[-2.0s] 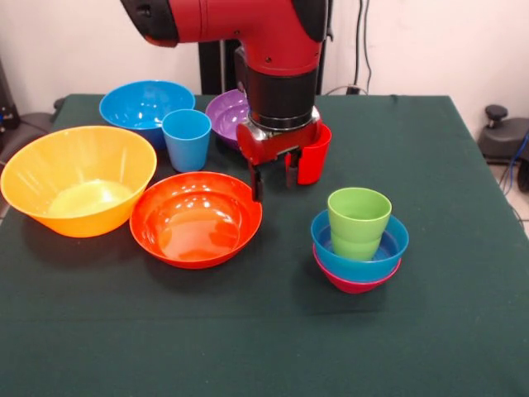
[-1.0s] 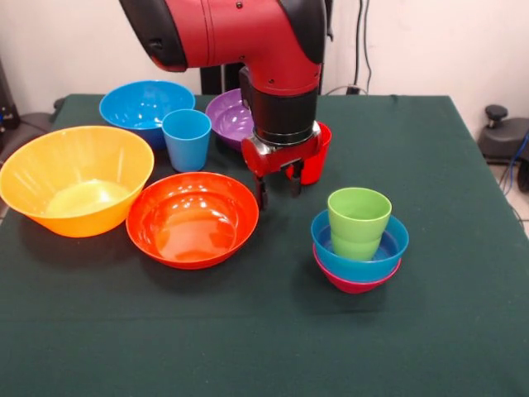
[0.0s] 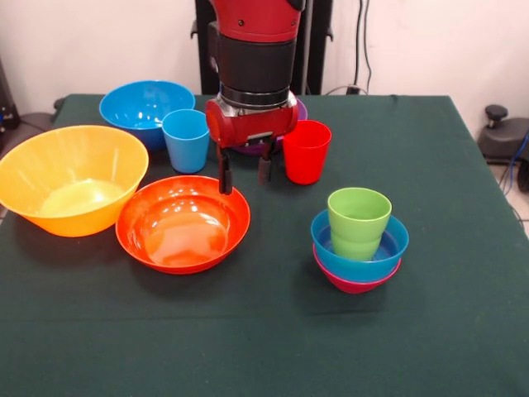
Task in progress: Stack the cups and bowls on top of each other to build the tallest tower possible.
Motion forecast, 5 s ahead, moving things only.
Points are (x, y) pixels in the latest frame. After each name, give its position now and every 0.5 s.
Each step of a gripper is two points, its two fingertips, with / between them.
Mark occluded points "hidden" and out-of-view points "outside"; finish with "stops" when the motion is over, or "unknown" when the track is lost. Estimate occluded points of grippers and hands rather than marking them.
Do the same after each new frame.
gripper: (264, 183)/(236, 190) (265, 183)/(237, 191) (269, 187)/(242, 195) (273, 190)/(247, 198) (271, 193)/(246, 202) (264, 201)/(240, 210) (256, 208)/(231, 217) (247, 197)/(221, 206) (198, 150)/(166, 156) (187, 151)/(155, 157) (199, 166)/(170, 174)

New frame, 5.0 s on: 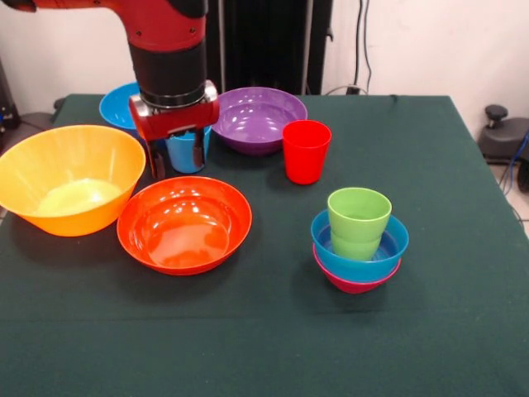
large yellow bowl: (70, 179) (70, 179) (70, 179) (70, 179) (70, 179) (69, 179) (69, 179) (69, 179) (70, 178) (73, 177) (80, 170)
gripper: (199, 167)/(170, 175) (187, 169)/(158, 178) (183, 156)/(154, 165) (192, 154)/(164, 164) (183, 159)/(156, 168) (177, 160)/(151, 168) (175, 160)/(149, 169) (157, 151)/(130, 159) (153, 150)/(125, 157) (171, 163)/(146, 172) (175, 169)/(151, 178)

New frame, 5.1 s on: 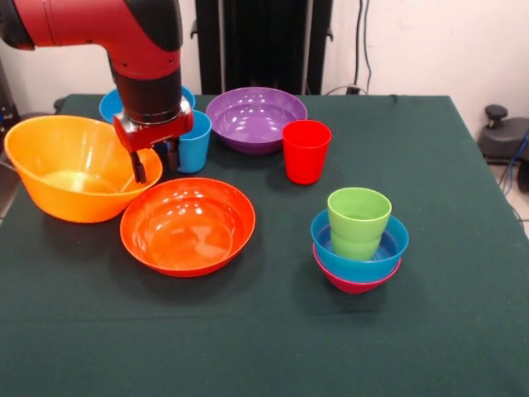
large yellow bowl: (82, 169) (79, 171) (70, 184) (70, 184) (70, 184) (70, 184) (70, 184) (71, 183) stops
gripper: (175, 169)/(151, 179) (175, 170)/(151, 179) (154, 155)/(127, 163) (152, 151)/(125, 159) (182, 159)/(157, 167) (200, 164)/(177, 170) (168, 151)/(143, 154) (128, 148)/(104, 150) (123, 160)/(98, 159) (115, 159)/(88, 158) (110, 144)/(82, 140)

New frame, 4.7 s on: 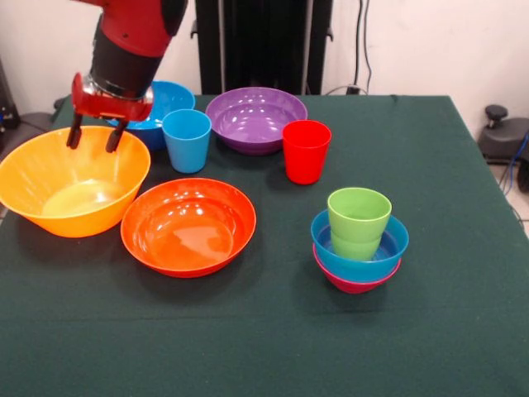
large yellow bowl: (74, 180) (74, 180) (85, 175) (93, 170) stops
gripper: (110, 153)/(83, 150) (115, 146)/(86, 142) (139, 159)/(112, 157) (146, 162)/(120, 161) (138, 129)/(109, 126) (139, 115)/(108, 110) (165, 122)/(135, 119) (175, 131)/(146, 130) (179, 142)/(151, 141) (184, 151)/(156, 152) (185, 162)/(158, 163)

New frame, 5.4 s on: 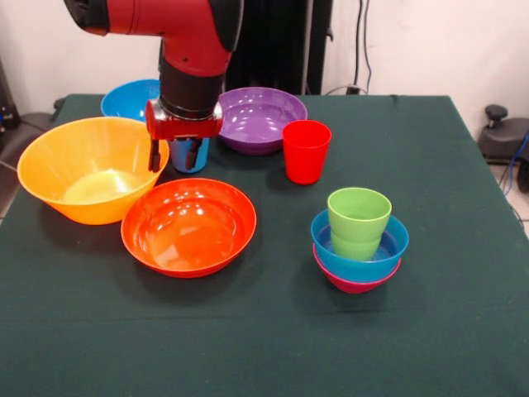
large yellow bowl: (93, 170) (93, 170) (88, 171) (81, 172) (72, 167) (46, 137) (27, 89) (57, 74) (106, 92) (159, 120) (253, 153)
gripper: (189, 168)/(164, 170) (185, 175)/(159, 177) (165, 177)/(158, 178) (150, 182)/(150, 182) (143, 174)/(143, 174) (118, 139)/(118, 139) (92, 93)/(92, 93) (134, 72)/(134, 72) (189, 84)/(189, 84) (234, 104)/(234, 104) (327, 136)/(327, 136)

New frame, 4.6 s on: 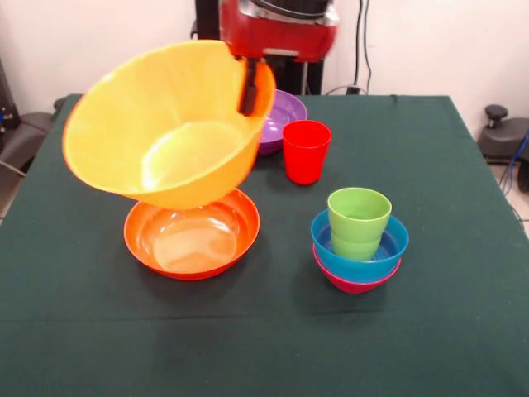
large yellow bowl: (170, 126) (274, 160) (339, 171) (328, 150) (295, 117) (312, 108) (316, 101) (277, 106) (279, 132) (296, 146) (319, 117)
gripper: (246, 109)/(246, 109) (345, 141)/(345, 141) (414, 157)/(414, 157) (409, 143)/(409, 143) (362, 102)/(362, 102) (376, 97)/(376, 97) (380, 92)/(380, 92) (345, 101)/(345, 101) (339, 128)/(339, 128) (351, 144)/(351, 144) (375, 112)/(375, 112)

